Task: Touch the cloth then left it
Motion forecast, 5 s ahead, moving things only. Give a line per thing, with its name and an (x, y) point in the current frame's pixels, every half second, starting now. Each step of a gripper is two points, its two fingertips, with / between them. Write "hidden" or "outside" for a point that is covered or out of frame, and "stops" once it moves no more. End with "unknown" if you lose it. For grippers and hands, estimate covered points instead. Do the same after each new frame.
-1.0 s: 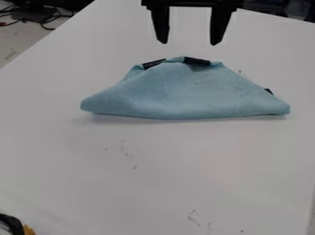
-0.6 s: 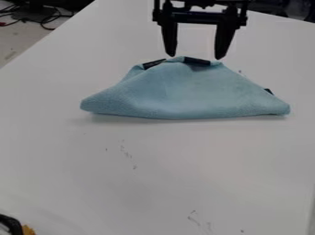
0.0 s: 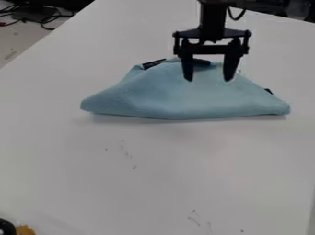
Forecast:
light blue cloth: (185, 91) (185, 91) (185, 91) (185, 92) (172, 93) (144, 90) (121, 88) (117, 87) stops
black robot gripper: (190, 80)/(227, 80) (190, 95)/(225, 95) (187, 101)/(220, 101) (182, 107)/(216, 106) (168, 109)/(200, 107) (142, 106)/(173, 105) (120, 104)/(151, 101) (103, 98)/(136, 94) (105, 89)/(139, 85) (129, 75)/(165, 72) (163, 62)/(202, 60)

